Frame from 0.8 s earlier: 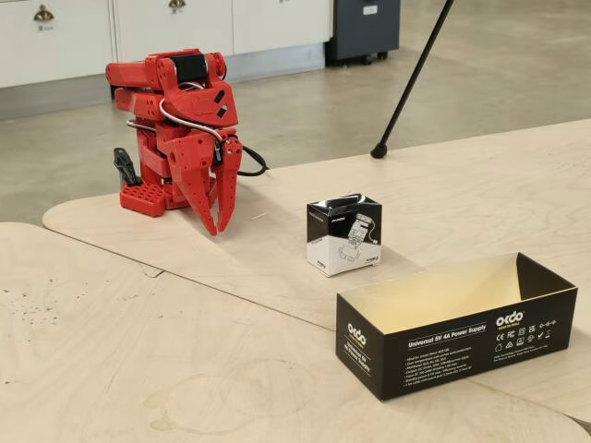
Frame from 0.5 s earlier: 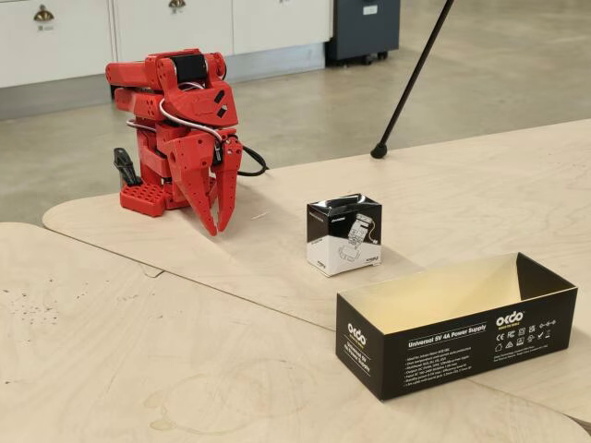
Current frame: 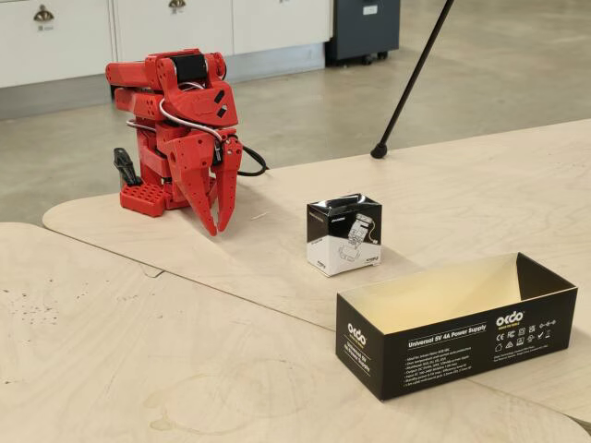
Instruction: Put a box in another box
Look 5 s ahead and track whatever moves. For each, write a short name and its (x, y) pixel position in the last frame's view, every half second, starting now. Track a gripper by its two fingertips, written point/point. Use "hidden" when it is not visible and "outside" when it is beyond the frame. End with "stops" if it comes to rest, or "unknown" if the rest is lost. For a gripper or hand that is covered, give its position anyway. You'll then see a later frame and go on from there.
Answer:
red robot gripper: (214, 234)/(221, 231) (214, 234)/(221, 231) (214, 234)/(221, 231) (214, 234)/(221, 231) (214, 234)/(221, 231) (213, 235)/(223, 231) (235, 151)/(259, 138) (278, 99)/(308, 86) (304, 151)/(323, 162) (321, 162)/(356, 175) (331, 199)/(368, 210)

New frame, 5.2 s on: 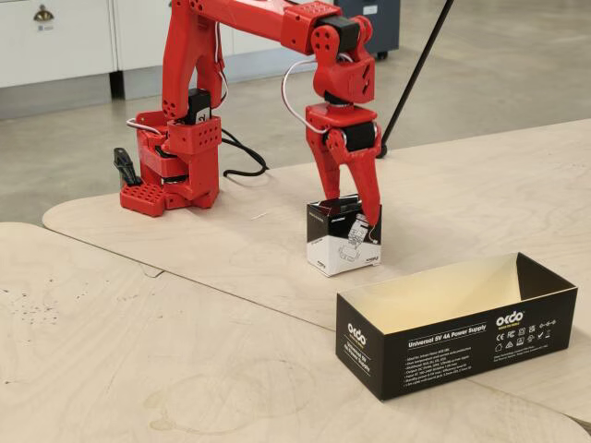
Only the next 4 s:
small black and white box: (344, 234) (341, 234) (365, 155) (415, 184) (454, 215) (453, 246) (461, 290) stops
red robot gripper: (335, 213)/(373, 224) (325, 231)/(350, 245) (343, 153)/(376, 155) (387, 185)/(431, 179) (421, 218)/(473, 207) (416, 237)/(474, 222) (384, 224)/(448, 192) (274, 162)/(313, 150) (226, 225)/(234, 221)

